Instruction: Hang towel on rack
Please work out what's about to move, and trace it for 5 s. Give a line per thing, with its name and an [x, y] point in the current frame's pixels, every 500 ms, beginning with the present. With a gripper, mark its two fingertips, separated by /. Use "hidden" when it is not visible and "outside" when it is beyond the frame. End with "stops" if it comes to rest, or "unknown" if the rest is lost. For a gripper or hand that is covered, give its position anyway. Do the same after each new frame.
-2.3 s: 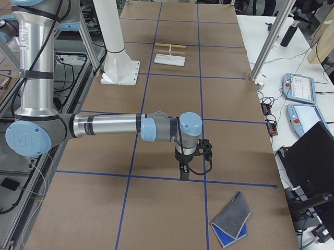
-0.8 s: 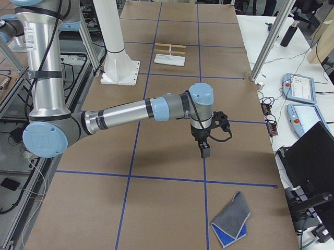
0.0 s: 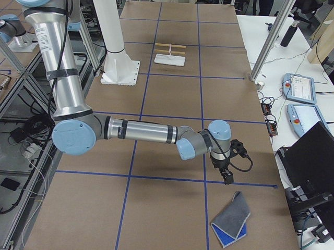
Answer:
grey and blue towel: [231, 221] [231, 221] [231, 221] [234, 216] [238, 211] [241, 205] [234, 168] [225, 128] [216, 89] [210, 71] [206, 59]
robot's left gripper: outside outside outside outside outside outside outside outside [205, 5]/[203, 7] [204, 20]/[208, 18] [201, 31]/[210, 27]
robot's right gripper: [217, 168]/[227, 182] [225, 184]/[237, 197] [226, 196]/[236, 208] [229, 203]/[235, 209] [237, 206]/[237, 206] [248, 195]/[249, 195] [250, 157]/[250, 157] [237, 110]/[237, 110] [219, 77]/[220, 77] [209, 60]/[209, 60] [206, 50]/[207, 50]

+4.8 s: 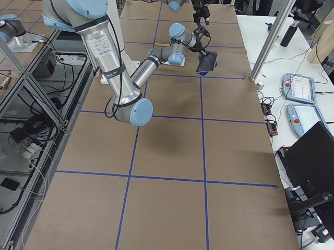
grey and blue towel: [207, 63] [205, 55] [205, 49] [206, 48] [208, 46] [208, 47] [208, 48] [207, 48] [206, 48] [202, 47] [198, 46]
robot's left gripper: [201, 29]/[208, 25] [204, 33]/[214, 27] [204, 38]/[215, 32] [201, 39]/[211, 34] [198, 41]/[208, 35] [199, 40]/[207, 36] [199, 40]/[207, 36] [203, 39]/[204, 39] [204, 36]/[204, 36] [207, 34]/[207, 33] [205, 32]/[205, 32]
robot's right gripper: [207, 54]/[207, 55] [205, 45]/[205, 45] [204, 39]/[204, 39] [205, 38]/[205, 38] [207, 38]/[207, 38] [207, 38]/[207, 39] [207, 38]/[207, 39] [207, 38]/[207, 39] [206, 39]/[207, 39] [201, 38]/[204, 47] [200, 50]/[202, 61]

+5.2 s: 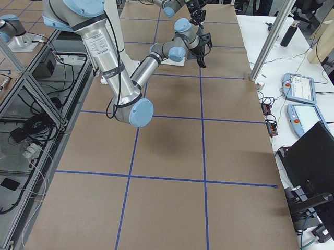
grey and blue towel: [196, 46] [187, 48] [179, 50] [172, 51] stops
robot's left gripper: [202, 30]/[202, 30] [189, 34]/[190, 34] [180, 38]/[180, 38] [176, 35]/[177, 34] [177, 32]/[177, 32] [179, 35]/[179, 35] [180, 37]/[180, 37] [181, 38]/[181, 38] [186, 31]/[187, 33] [195, 13]/[193, 18] outside
robot's right gripper: [203, 57]/[205, 68] [210, 73]/[214, 83] [217, 86]/[223, 95] [221, 90]/[227, 99] [227, 101]/[235, 113] [229, 113]/[237, 125] [228, 118]/[237, 131] [226, 121]/[235, 135] [219, 132]/[227, 147] [210, 144]/[215, 160] [210, 147]/[215, 163]

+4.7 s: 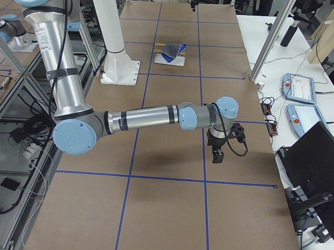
robot's left gripper: [197, 6]/[194, 12] outside outside outside stops
robot's right gripper: [210, 145]/[215, 161] [210, 148]/[214, 164] [207, 151]/[211, 168] [205, 152]/[209, 169] [199, 158]/[202, 175] [193, 159]/[195, 177] [190, 154]/[192, 171] [190, 152]/[192, 169] stops

